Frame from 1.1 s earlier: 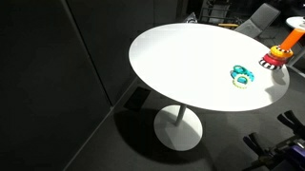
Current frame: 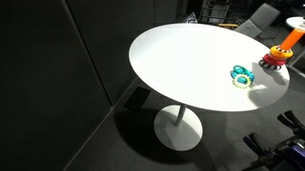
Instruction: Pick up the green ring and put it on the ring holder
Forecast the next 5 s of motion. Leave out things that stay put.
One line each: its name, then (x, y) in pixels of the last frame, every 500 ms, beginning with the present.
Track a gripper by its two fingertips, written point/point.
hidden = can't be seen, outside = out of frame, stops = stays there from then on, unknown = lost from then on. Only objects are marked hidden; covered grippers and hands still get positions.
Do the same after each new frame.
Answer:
gripper: outside outside/(289, 33) (296, 32)/(280, 35) (295, 34)/(279, 37) (281, 44)/(266, 48) (266, 53)/(252, 58) (258, 59)/(245, 64) (253, 62)/(240, 68) (250, 65)/(237, 71) (249, 66)/(236, 72) (248, 68)/(236, 74)

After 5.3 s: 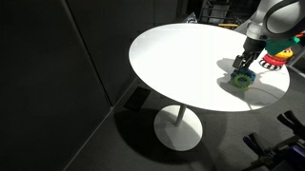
dark green ring: (240, 70) (246, 62) (251, 53) (264, 44) (284, 34) (297, 30) (301, 29) (301, 29) (299, 30) (296, 33) (290, 41)
gripper: (246, 68)/(237, 73) (247, 65)/(237, 69) (255, 53)/(244, 57) (270, 44)/(258, 48) (287, 37)/(274, 40) (303, 31)/(289, 34) outside/(299, 33) outside/(300, 32) outside/(295, 32) outside/(291, 36) outside/(287, 37)

